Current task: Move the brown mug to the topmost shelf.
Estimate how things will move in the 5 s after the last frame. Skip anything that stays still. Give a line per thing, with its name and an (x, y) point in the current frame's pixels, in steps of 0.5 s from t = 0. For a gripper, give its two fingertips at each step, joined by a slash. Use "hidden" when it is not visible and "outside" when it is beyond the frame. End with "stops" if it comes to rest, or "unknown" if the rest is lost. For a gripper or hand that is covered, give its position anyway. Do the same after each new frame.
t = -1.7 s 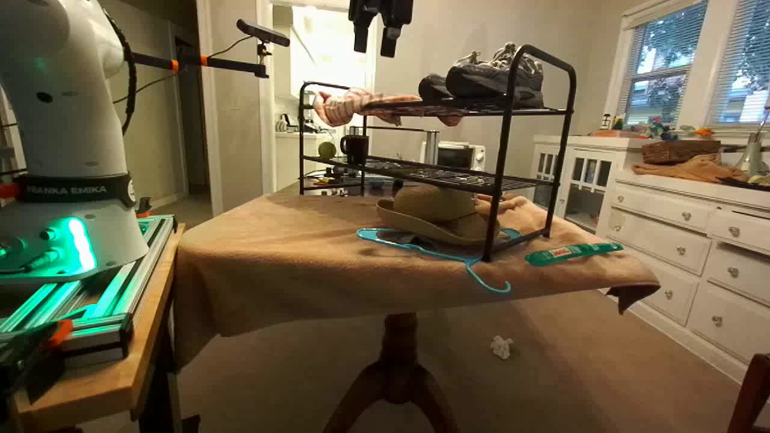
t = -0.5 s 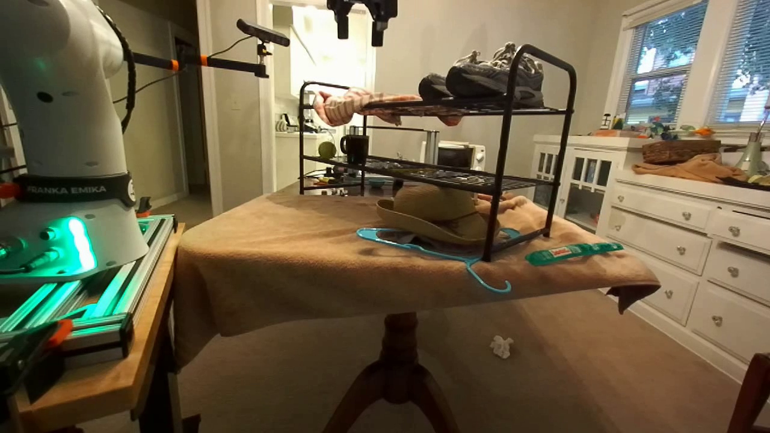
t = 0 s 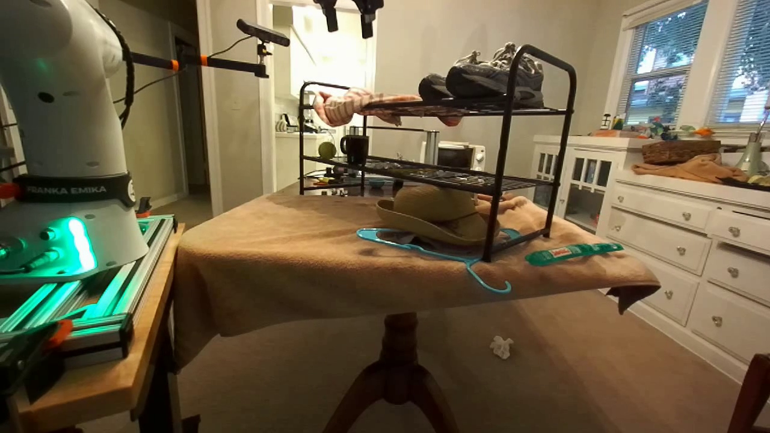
gripper: (367, 39)/(334, 34) (361, 40)/(328, 33) (334, 68)/(302, 58) (322, 89)/(294, 79) (334, 90)/(306, 85) (330, 113)/(303, 108) (328, 126)/(302, 122) (329, 129)/(304, 125) (336, 141)/(314, 139) (343, 139)/(321, 137) (349, 136)/(327, 135)

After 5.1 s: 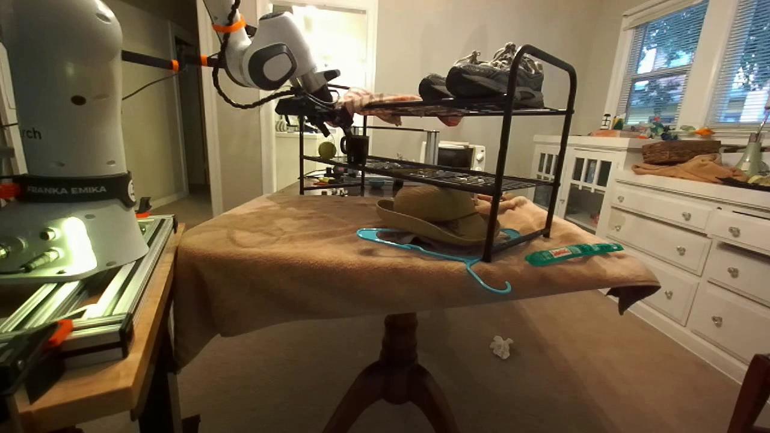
dark brown mug: (356, 149) (356, 149) (356, 149) (357, 149) (360, 149) (351, 141) (340, 143) (329, 143) (314, 130) (310, 108) (327, 79)
gripper: (349, 138)/(328, 136) (355, 145)/(334, 143) (357, 146)/(340, 144) (355, 148)/(344, 147) (352, 149)/(349, 148) (343, 141)/(340, 140) (327, 146)/(324, 145) (323, 144)/(319, 144) (306, 138)/(300, 137) (301, 107)/(296, 106) (322, 79)/(317, 78)

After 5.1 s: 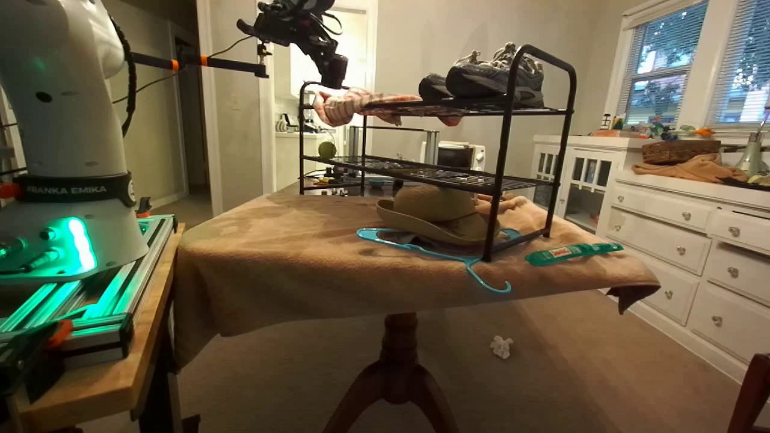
dark brown mug: (333, 71) (357, 59) (361, 64) (365, 70) (370, 73) (374, 77) (375, 79) (375, 81) (374, 83) (373, 87) (372, 92)
gripper: (326, 72)/(321, 71) (350, 58)/(345, 58) (355, 63)/(350, 63) (358, 70)/(354, 70) (364, 73)/(359, 74) (368, 78)/(364, 78) (371, 79)/(367, 79) (370, 81)/(366, 82) (369, 84)/(365, 84) (368, 88)/(364, 89) (367, 93)/(362, 94)

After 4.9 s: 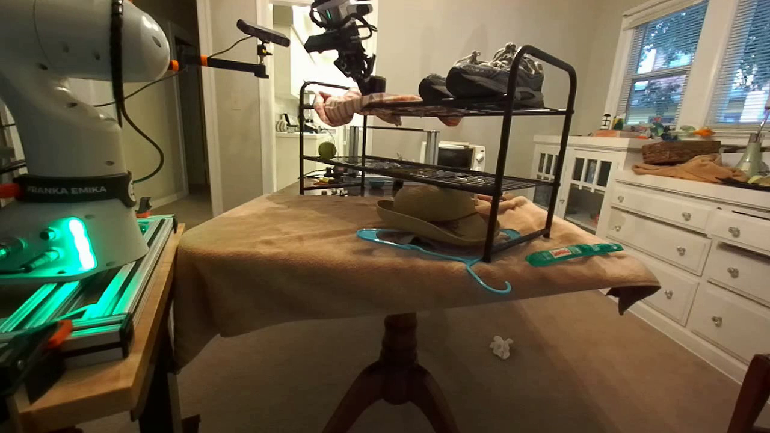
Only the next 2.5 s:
gripper: (367, 93)/(363, 93) (366, 94)/(362, 94) (372, 88)/(355, 89) (372, 78)/(346, 80) (365, 63)/(336, 69) (354, 55)/(328, 56)

